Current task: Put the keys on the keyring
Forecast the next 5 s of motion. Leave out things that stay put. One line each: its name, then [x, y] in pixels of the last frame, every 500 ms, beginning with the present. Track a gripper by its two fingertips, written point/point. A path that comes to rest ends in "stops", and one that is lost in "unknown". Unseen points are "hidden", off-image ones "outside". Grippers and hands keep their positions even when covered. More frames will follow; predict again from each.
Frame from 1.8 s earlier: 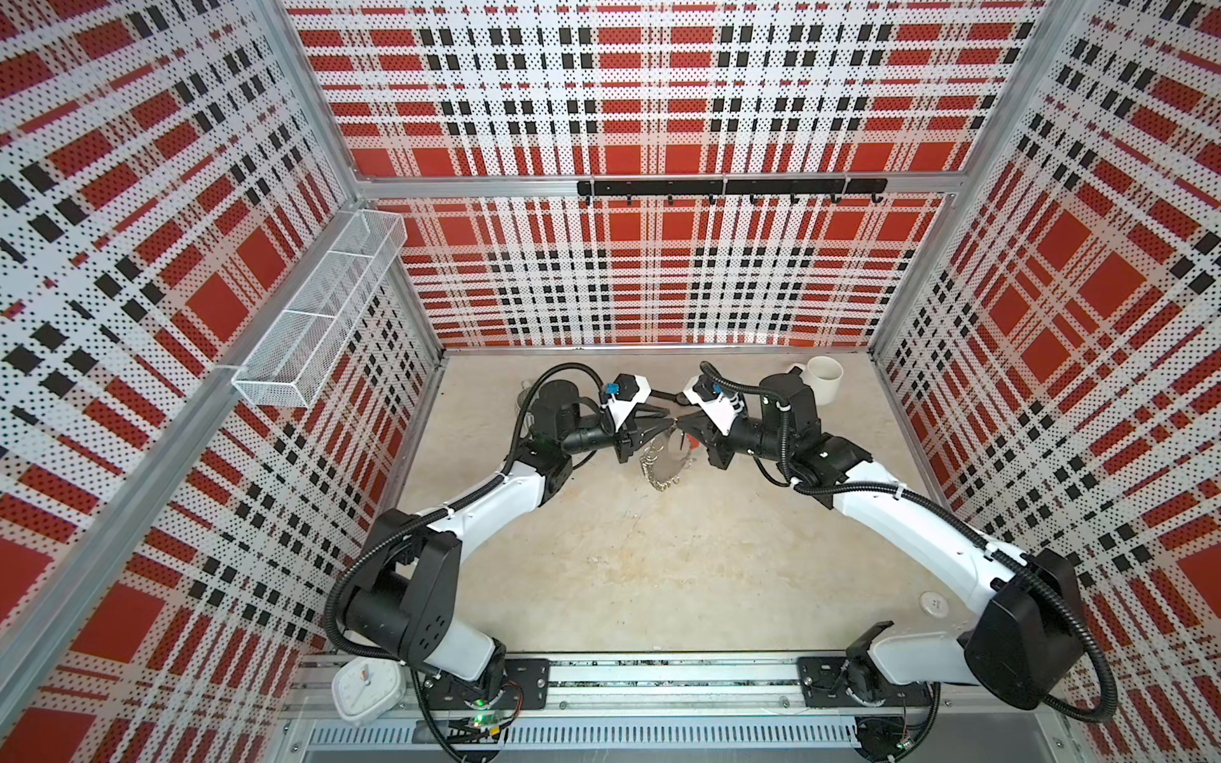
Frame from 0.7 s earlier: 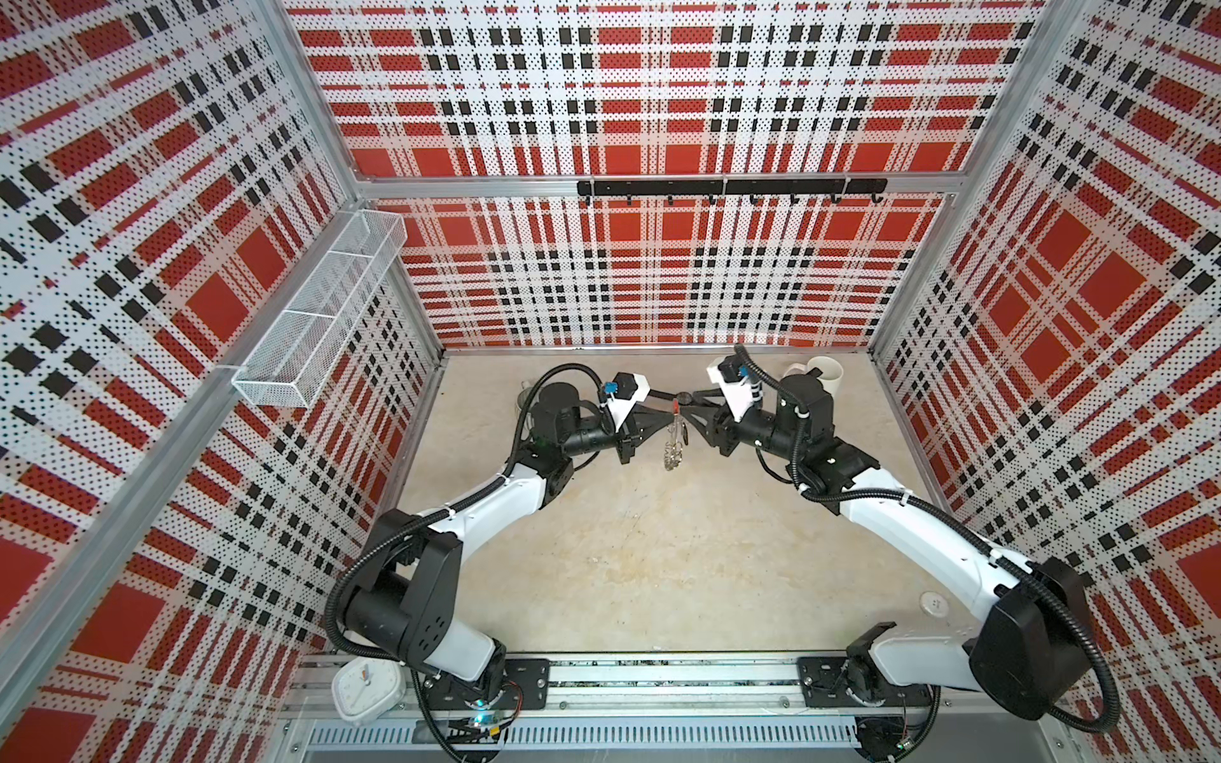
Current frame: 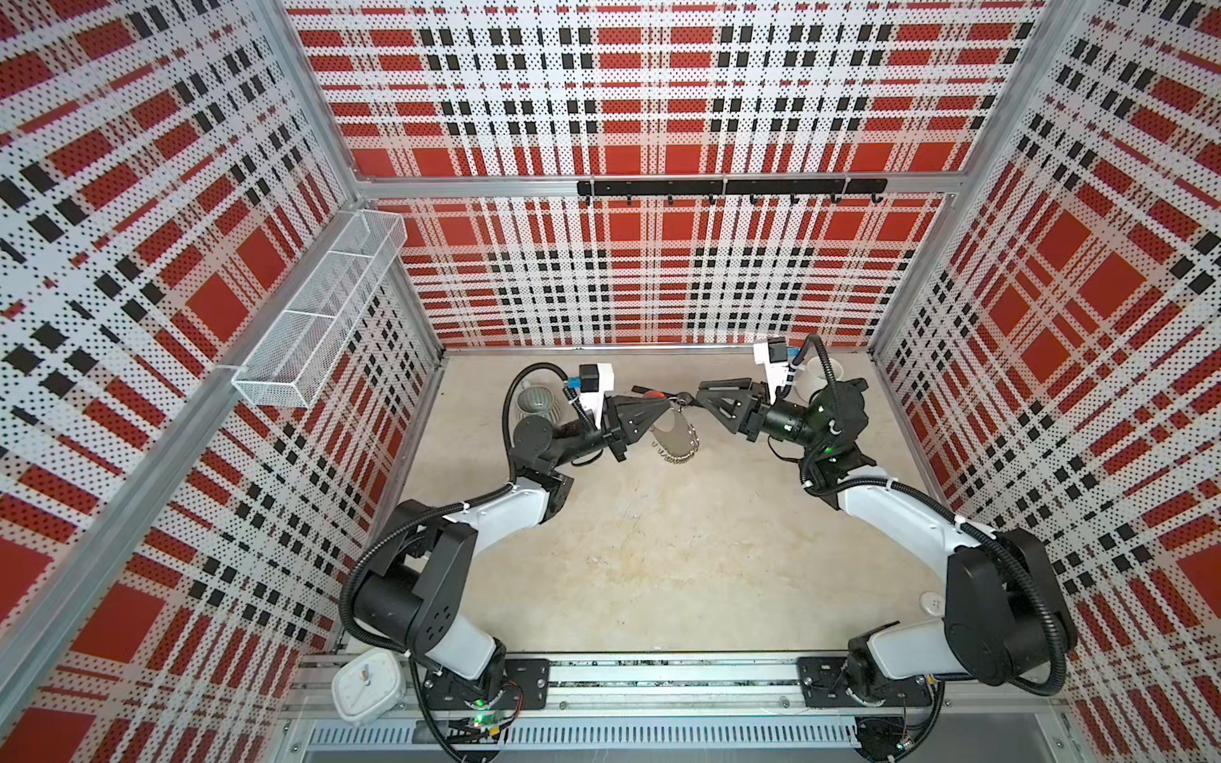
robot's right gripper: [697, 395]/[700, 387] [684, 401]/[686, 393] [682, 402]/[684, 394] [681, 399]/[681, 398] [683, 399]/[683, 399] [681, 401]/[681, 401] [679, 400]/[680, 399] [672, 406]/[673, 402] [684, 401]/[692, 391] stops

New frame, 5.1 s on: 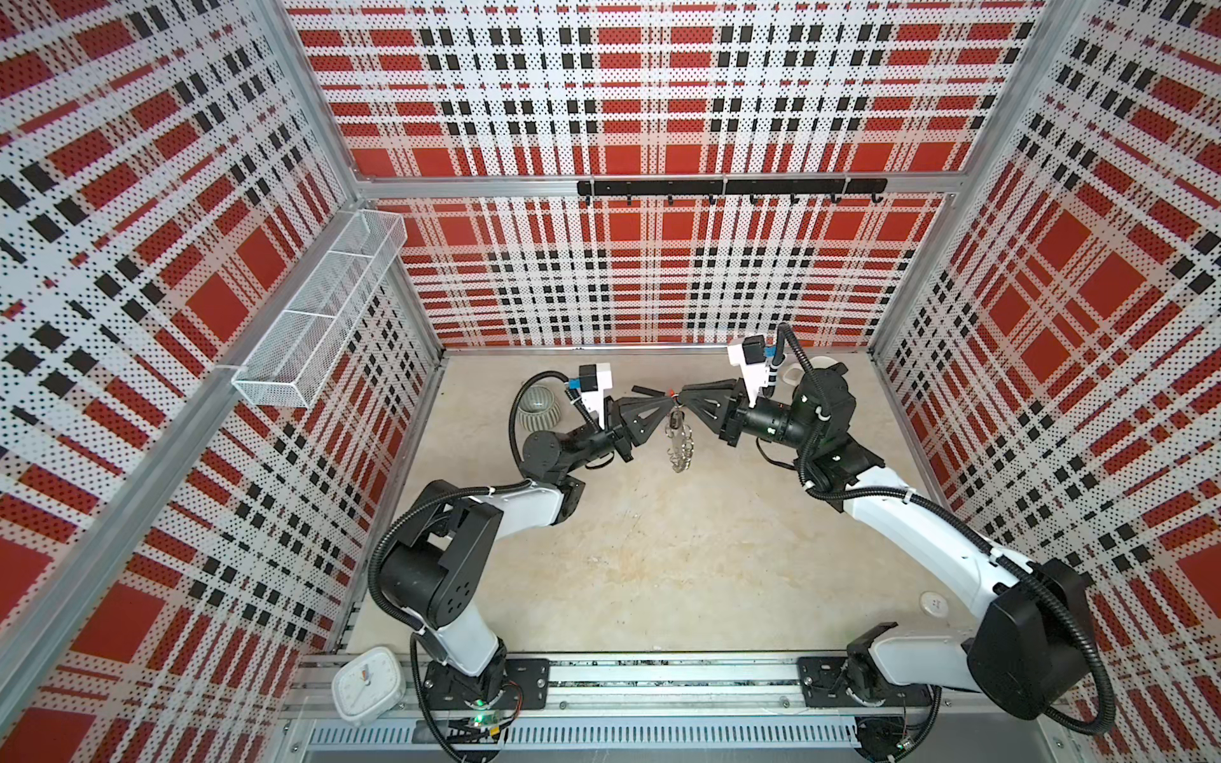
grey keyring with red handle: [679, 433] [679, 433] [679, 433] [678, 433] [700, 419] [695, 434] [683, 444] stops
robot's left gripper: [672, 402]/[672, 402] [672, 401]/[672, 402] [673, 402]/[674, 403] [671, 402]/[672, 405] [675, 408]/[679, 418] [685, 406]/[689, 417] [687, 410]/[691, 420] [675, 404]/[678, 412] stops
robot's right gripper: [679, 397]/[682, 392] [679, 397]/[681, 393] [679, 403]/[681, 399] [680, 402]/[681, 401] [701, 398]/[702, 397] [695, 418]/[696, 416] stops

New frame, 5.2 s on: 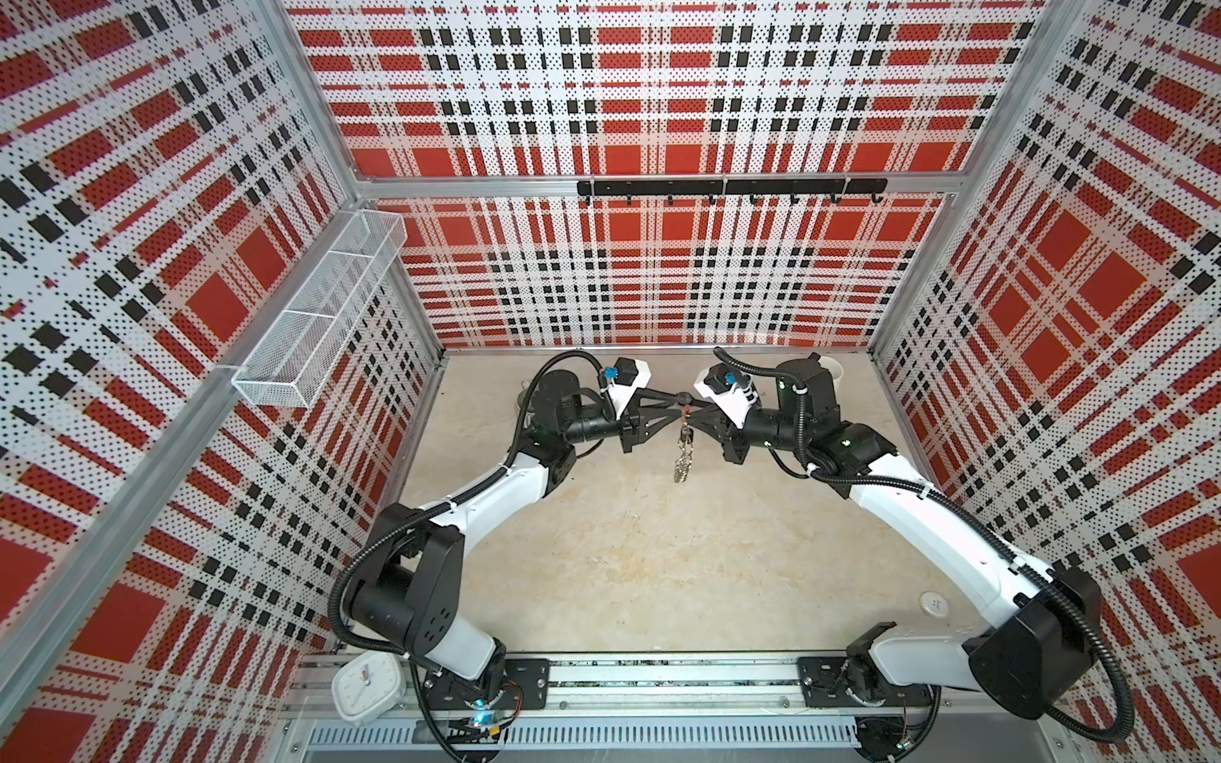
grey keyring with red handle: [685, 444] [683, 444] [684, 442] [684, 442] [690, 451] [679, 436] [677, 426] stops
robot's right gripper: [687, 420]/[688, 419] [687, 417]/[687, 416] [686, 418]/[687, 416] [685, 422]/[690, 412] [719, 384]/[730, 375] [699, 410]/[702, 405] [681, 416]/[683, 411] [674, 411]/[675, 410] [680, 413]/[680, 412] [687, 416]/[695, 407] [678, 417]/[683, 410]

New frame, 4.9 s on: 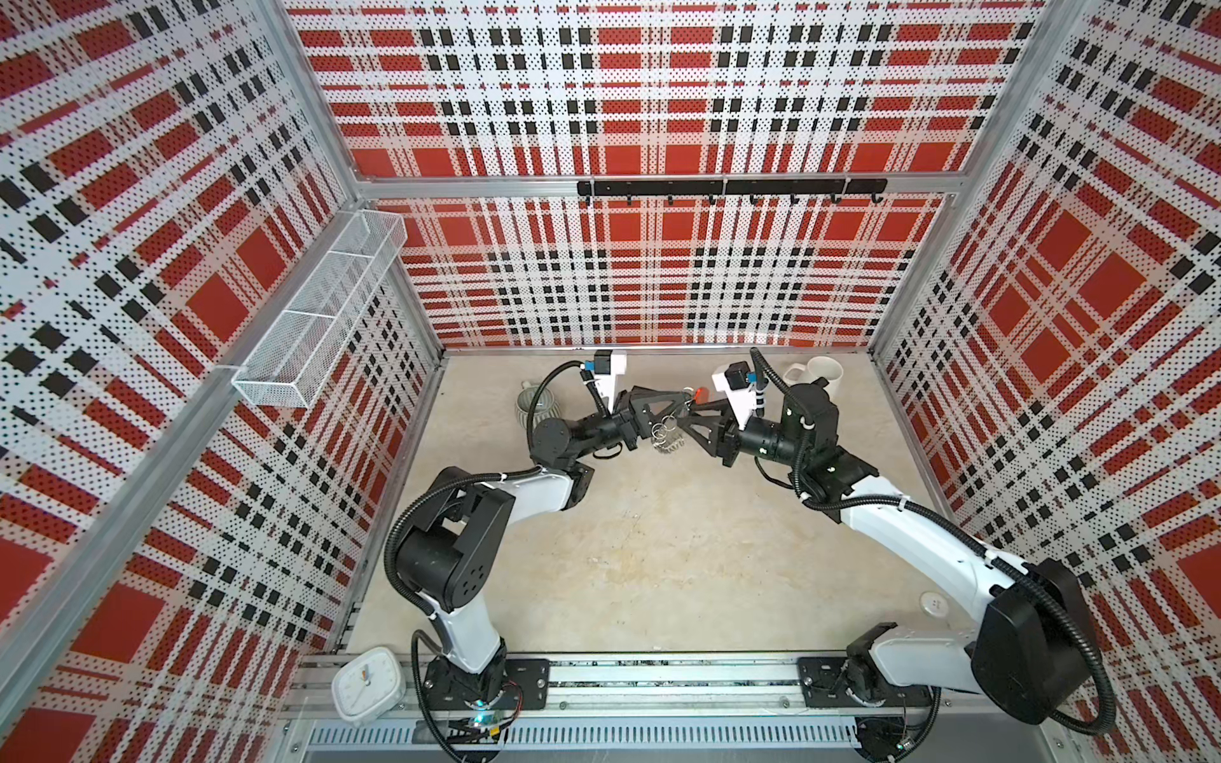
grey keyring with red handle: [677, 420] [678, 422] [679, 423] [686, 429] [678, 446] [693, 455] [736, 456] [728, 460] stops
black-headed key: [681, 422] [688, 416] [694, 410] [695, 418] [683, 435] hidden hidden [693, 481] stops
robot's left gripper: [684, 397]/[684, 397] [685, 396]/[685, 396] [685, 397]/[685, 397] [685, 397]/[685, 398] [672, 425]/[672, 425] [692, 443]/[694, 444] [711, 466]/[713, 469] [661, 450]/[697, 474] [570, 444]/[611, 445] [506, 459]/[552, 450] [491, 459]/[541, 450]
robot's right gripper: [677, 421]/[684, 412] [687, 412]/[688, 411] [698, 412]/[699, 411] [706, 430]/[723, 416] [742, 435]/[767, 429] [748, 440]/[773, 436] [769, 448]/[794, 450] [799, 449]/[842, 460] [818, 456]/[864, 467] [805, 455]/[849, 460] [821, 443]/[870, 454]

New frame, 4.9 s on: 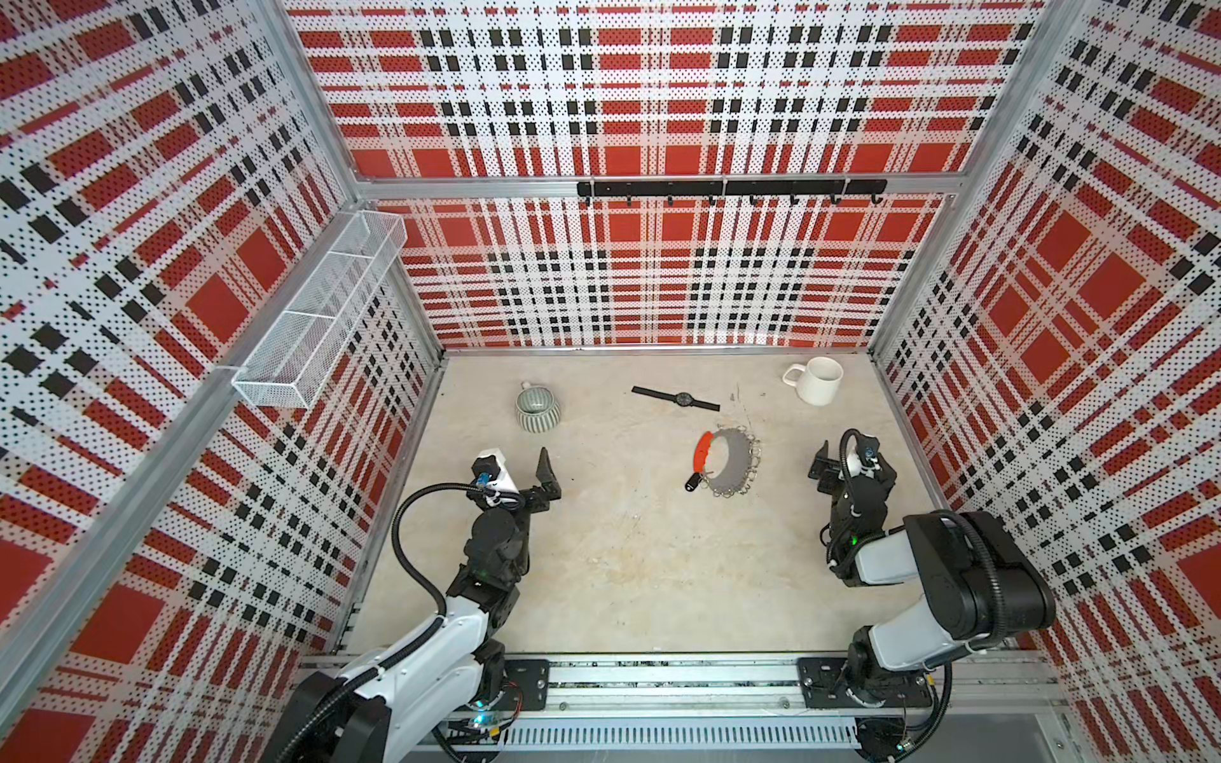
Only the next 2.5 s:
robot's left gripper: [494, 460]/[543, 450] [459, 478]/[509, 465] [452, 460]/[502, 446] [472, 460]/[523, 455] stops

